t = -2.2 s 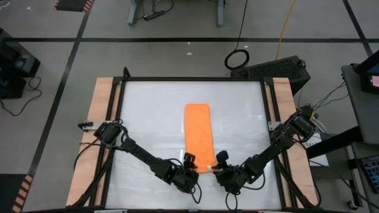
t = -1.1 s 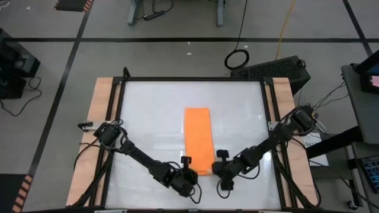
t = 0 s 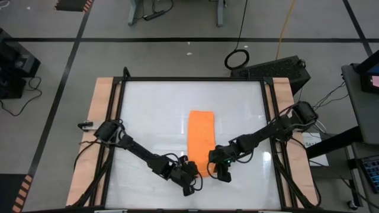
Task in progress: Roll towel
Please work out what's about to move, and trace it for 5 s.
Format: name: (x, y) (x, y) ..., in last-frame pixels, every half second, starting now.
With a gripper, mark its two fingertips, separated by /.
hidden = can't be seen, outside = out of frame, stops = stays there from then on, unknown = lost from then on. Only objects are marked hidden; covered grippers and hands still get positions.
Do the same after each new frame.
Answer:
robot's left gripper: (197, 177)/(197, 177) (198, 174)/(198, 174) (199, 177)/(199, 178) (201, 177)/(201, 177) (202, 179)/(202, 179) (202, 180)/(202, 180) (201, 182)/(201, 183) (195, 176)/(194, 184) (192, 187)/(189, 194) (195, 182)/(193, 193) (196, 177)/(196, 181)
robot's right gripper: (214, 172)/(214, 172) (216, 170)/(216, 169) (219, 174)/(217, 168) (222, 179)/(219, 170) (221, 180)/(218, 172) (218, 177)/(217, 172) (217, 176)/(217, 176) (217, 179)/(217, 179) (214, 177)/(214, 177) stops

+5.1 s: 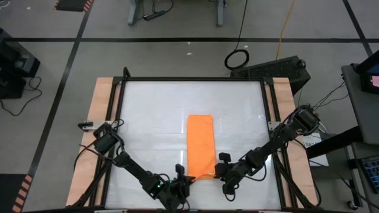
robot's left gripper: (196, 178)/(196, 180) (198, 186)/(198, 186) (197, 181)/(197, 181) (195, 184)/(196, 184) (195, 183)/(195, 183) (194, 182)/(194, 182) (195, 181)/(195, 181) (196, 180)/(196, 180) (196, 180)/(196, 180) (197, 183)/(198, 184) (192, 185)/(194, 189)
robot's right gripper: (213, 177)/(213, 177) (215, 180)/(215, 180) (216, 181)/(216, 181) (217, 180)/(217, 180) (219, 181)/(219, 181) (220, 183)/(221, 180) (229, 188)/(226, 182) (221, 186)/(218, 180) (218, 184)/(215, 179) (216, 181)/(213, 176) (216, 180)/(216, 180)

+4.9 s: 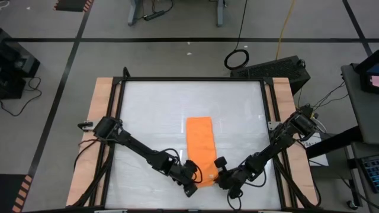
robot's left gripper: (193, 186)/(196, 189) (190, 188)/(189, 195) (194, 183)/(192, 189) (193, 183)/(191, 189) (194, 184)/(194, 185) (194, 188)/(194, 188) (197, 184)/(197, 184) (193, 176)/(193, 176) (191, 177)/(191, 177) (189, 173)/(191, 176) (189, 172)/(191, 176)
robot's right gripper: (216, 180)/(216, 179) (215, 181)/(215, 181) (215, 181)/(215, 181) (214, 180)/(214, 180) (216, 185)/(216, 185) (217, 186)/(217, 186) (217, 185)/(217, 185) (216, 174)/(216, 174) (217, 172)/(218, 169) (218, 169)/(219, 162) (214, 172)/(212, 165)

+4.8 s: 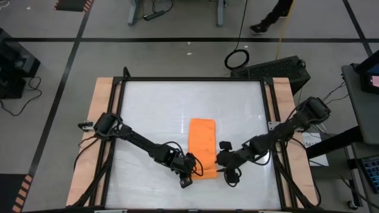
orange towel: (203, 149) (202, 147) (201, 145) (200, 139) (200, 129) (200, 126) (201, 126) (202, 125) (202, 125) (202, 128) (202, 131)
robot's left gripper: (189, 172)/(191, 176) (190, 171)/(191, 175) (190, 169)/(191, 173) (186, 153)/(187, 157) (188, 150)/(188, 155) (193, 147)/(192, 156) (191, 148)/(190, 152) (192, 150)/(192, 151) (193, 151)/(193, 151) (195, 152)/(195, 152) (196, 155)/(196, 155)
robot's right gripper: (217, 171)/(215, 163) (208, 174)/(207, 167) (206, 172)/(205, 165) (206, 163)/(206, 156) (205, 151)/(204, 145) (206, 149)/(205, 144) (206, 150)/(205, 145) (212, 145)/(211, 140) (219, 148)/(216, 140) (214, 153)/(212, 145) (213, 152)/(213, 147)

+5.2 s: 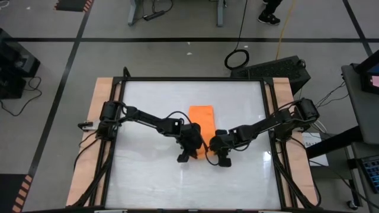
orange towel: (203, 132) (207, 138) (209, 140) (210, 140) (210, 139) (210, 139) (209, 138) (209, 137) stops
robot's left gripper: (196, 158)/(196, 158) (198, 158)/(198, 158) (197, 157)/(197, 158) (199, 149)/(198, 152) (202, 156)/(200, 161) (204, 157)/(202, 167) (202, 161)/(202, 163) (199, 160)/(199, 160) (199, 157)/(199, 157) stops
robot's right gripper: (214, 153)/(214, 153) (219, 163)/(219, 163) (223, 161)/(223, 161) (224, 162)/(225, 161) (222, 161)/(223, 159) (222, 161)/(223, 159) (221, 159)/(222, 158) (221, 160)/(222, 158) (220, 157)/(220, 154) (224, 155)/(221, 147) (222, 160)/(219, 153)

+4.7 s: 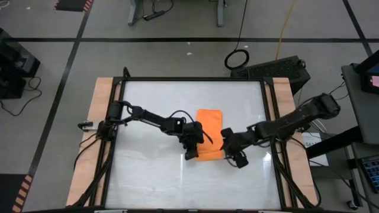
robot's right gripper: (224, 158)/(220, 150) (221, 159)/(218, 153) (220, 156)/(218, 150) (220, 154)/(220, 152) (220, 154)/(220, 152) (220, 155)/(220, 154) (223, 164)/(223, 163) (223, 163)/(223, 162) (223, 160)/(223, 157) (224, 161)/(222, 155) (221, 162)/(219, 156)

